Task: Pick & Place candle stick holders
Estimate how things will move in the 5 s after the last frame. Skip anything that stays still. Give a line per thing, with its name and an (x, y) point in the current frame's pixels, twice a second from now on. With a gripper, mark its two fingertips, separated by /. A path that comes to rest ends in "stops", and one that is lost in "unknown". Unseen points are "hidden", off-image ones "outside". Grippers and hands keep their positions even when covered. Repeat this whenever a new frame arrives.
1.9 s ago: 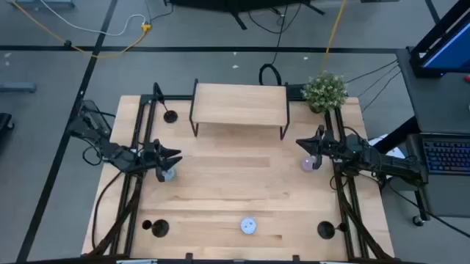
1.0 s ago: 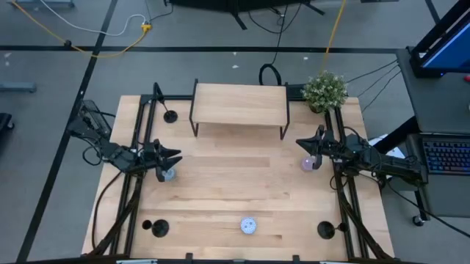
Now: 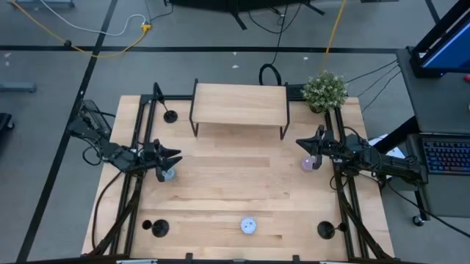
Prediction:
robot's left gripper: (181, 152)/(182, 158) (181, 152)/(182, 158) (181, 151)/(182, 157) (176, 141)/(176, 143) (172, 153)/(177, 154) (156, 165)/(164, 166) (154, 166)/(167, 167) (150, 168)/(168, 170) (154, 164)/(171, 166) (160, 166)/(177, 168) (156, 171)/(174, 173)

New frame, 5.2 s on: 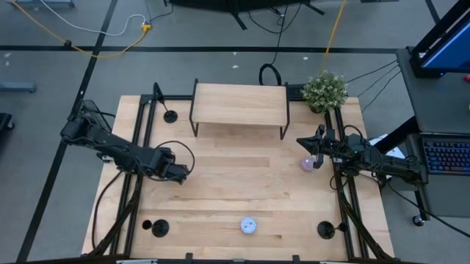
robot's left gripper: (155, 171)/(173, 173) (158, 174)/(176, 176) (159, 173)/(177, 176) (160, 173)/(177, 175) (162, 174)/(175, 175) (169, 174)/(182, 176) (194, 160)/(206, 162) (199, 88)/(212, 91) (203, 81)/(216, 86) (202, 90)/(214, 94) (201, 89)/(213, 94)

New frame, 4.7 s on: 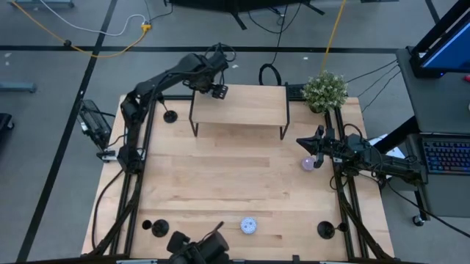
robot's left gripper: (201, 90)/(214, 94) (200, 89)/(213, 95) (199, 92)/(214, 98) (196, 93)/(211, 97) (211, 127)/(223, 140) (226, 162)/(233, 180) (239, 185)/(249, 202) (241, 214)/(256, 228) (243, 217)/(259, 228) (242, 217)/(258, 227) (240, 216)/(256, 226)

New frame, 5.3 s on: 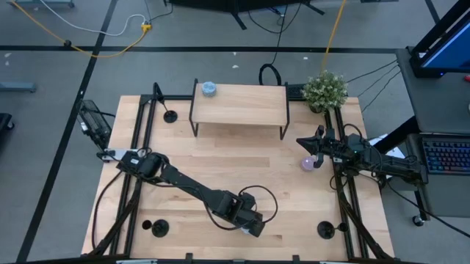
pale periwinkle candle holder: (248, 225) (248, 225) (248, 225) (248, 225) hidden hidden hidden hidden hidden (207, 103) (210, 109)
robot's left gripper: (241, 217)/(257, 227) (239, 221)/(255, 231) (242, 220)/(257, 232) (238, 219)/(253, 230) (231, 212)/(246, 223) (231, 209)/(242, 219) (227, 207)/(237, 216) (220, 178)/(231, 188) (201, 119)/(214, 128) (198, 100)/(210, 108) (203, 105)/(214, 113)

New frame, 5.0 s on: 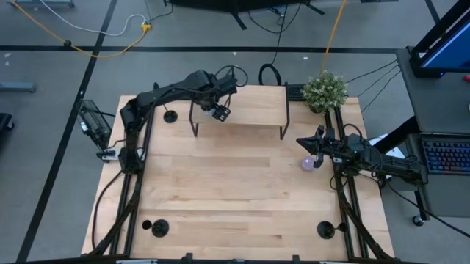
robot's left gripper: (203, 105)/(214, 113) (200, 105)/(213, 115) (199, 103)/(211, 114) (196, 80)/(211, 88) (197, 100)/(209, 111) (211, 110)/(220, 128) (210, 130)/(216, 146) (194, 135)/(198, 149) (183, 133)/(186, 146) stops
robot's right gripper: (297, 140)/(297, 140) (297, 140)/(297, 140) (297, 140)/(297, 140) (298, 138)/(298, 138) (304, 133)/(304, 133) (314, 132)/(314, 132) (301, 136)/(301, 136) (298, 152)/(298, 152) (315, 162)/(316, 160) (312, 168)/(320, 159) (309, 169)/(321, 159)

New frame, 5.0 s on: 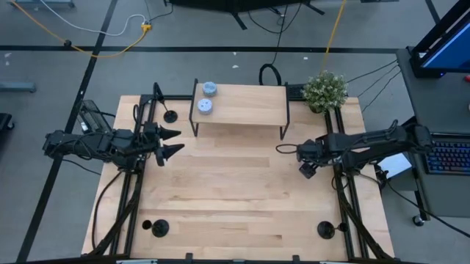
purple candle holder: (308, 164) (308, 164) (308, 164) (308, 164) (308, 164) (303, 162) (289, 156) (270, 132) (264, 102) (250, 94) (244, 98)
robot's left gripper: (182, 133)/(185, 145) (183, 133)/(185, 145) (183, 134)/(186, 146) (183, 134)/(186, 146) (183, 134)/(186, 146) (183, 134)/(186, 146) (183, 133)/(186, 145) (183, 132)/(186, 144) (188, 132)/(191, 144) (192, 126)/(195, 138) (198, 116)/(207, 126)
robot's right gripper: (309, 169)/(321, 159) (302, 165)/(314, 156) (302, 168)/(315, 159) (301, 172)/(313, 165) (300, 171)/(311, 164) (298, 175)/(308, 168) (280, 172)/(287, 164) (264, 138)/(270, 129) (257, 111)/(265, 102) (245, 103)/(252, 92) (240, 109)/(246, 97)

